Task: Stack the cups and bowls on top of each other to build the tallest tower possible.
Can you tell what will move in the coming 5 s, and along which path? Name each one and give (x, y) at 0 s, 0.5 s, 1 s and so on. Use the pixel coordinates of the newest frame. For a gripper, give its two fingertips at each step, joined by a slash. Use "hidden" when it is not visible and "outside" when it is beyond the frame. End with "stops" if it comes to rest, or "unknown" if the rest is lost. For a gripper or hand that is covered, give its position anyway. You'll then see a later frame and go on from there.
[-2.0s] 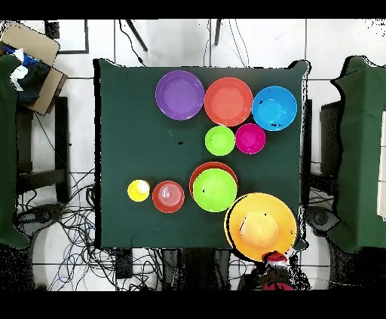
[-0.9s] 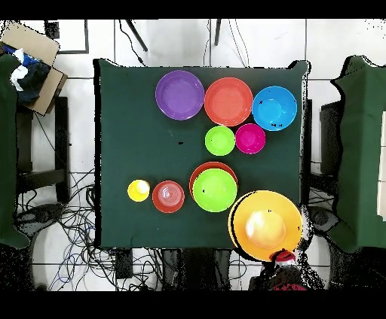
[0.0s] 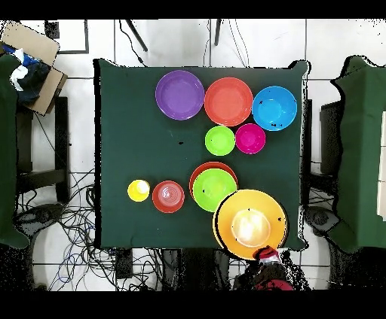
large yellow bowl: (249, 225) (239, 222) (228, 220) (223, 217) (222, 209) (217, 200) (219, 196) (221, 193) (218, 189) (214, 185) (212, 181)
gripper: (269, 246)/(269, 246) (259, 242)/(259, 242) (249, 241)/(249, 241) (249, 233)/(249, 233) (248, 224)/(248, 224) (242, 215)/(242, 215) (244, 213)/(244, 213) (247, 213)/(247, 213) (243, 207)/(243, 207) (239, 203)/(239, 203) (236, 199)/(236, 199)

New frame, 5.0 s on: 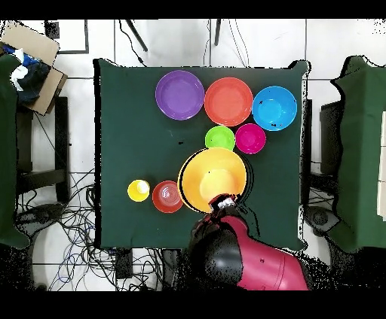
large yellow bowl: (212, 181) (212, 178) (213, 176) (213, 176) (212, 170) (211, 163) (212, 157) (213, 156) (216, 153) (219, 153) (218, 157)
gripper: (237, 200)/(237, 200) (235, 197)/(235, 197) (235, 195)/(235, 195) (234, 196)/(234, 196) (232, 191)/(232, 191) (231, 180)/(231, 180) (231, 177)/(231, 177) (233, 176)/(233, 176) (236, 175)/(236, 175) (239, 176)/(239, 176) (238, 178)/(238, 178)

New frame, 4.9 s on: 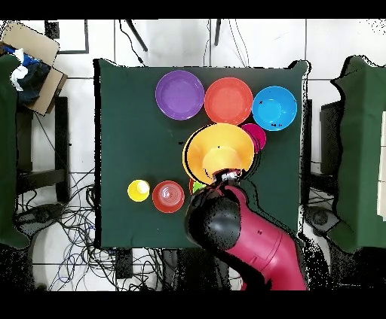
large yellow bowl: (218, 155) (215, 163) (214, 167) (214, 171) (212, 179) (211, 184) (211, 188) stops
gripper: (239, 178)/(239, 178) (234, 187)/(234, 187) (233, 192)/(233, 192) (234, 192)/(234, 192) (229, 204)/(229, 204) (228, 210)/(228, 210) (228, 213)/(228, 213) (228, 211)/(228, 211) (224, 212)/(224, 212) stops

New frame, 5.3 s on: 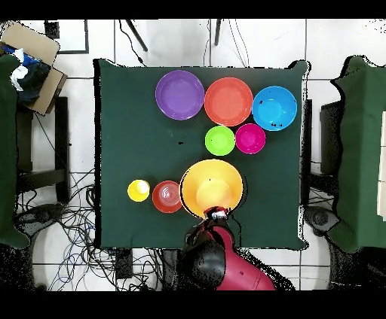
large yellow bowl: (211, 190) (218, 191) (219, 192) (213, 192) (213, 195) (215, 196) (216, 196) (219, 196) (224, 196) (227, 196) (228, 195)
gripper: (228, 212)/(228, 212) (238, 215)/(238, 215) (236, 214)/(236, 214) (230, 213)/(230, 213) (226, 218)/(226, 218) (229, 218)/(229, 218) (229, 217)/(229, 217) (236, 217)/(236, 217) (242, 217)/(242, 217) (245, 218)/(245, 218) (245, 217)/(245, 217)

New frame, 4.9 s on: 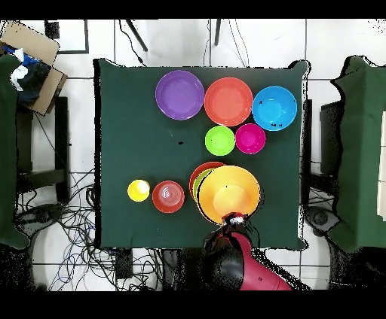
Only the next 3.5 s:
large yellow bowl: (228, 196) (229, 194) (230, 193) (227, 193) (215, 191) stops
gripper: (245, 218)/(245, 218) (246, 216)/(246, 216) (247, 215)/(247, 215) (247, 214)/(247, 216) (246, 208)/(250, 220) (246, 208)/(250, 221) (244, 229)/(248, 243) (252, 241)/(255, 257)

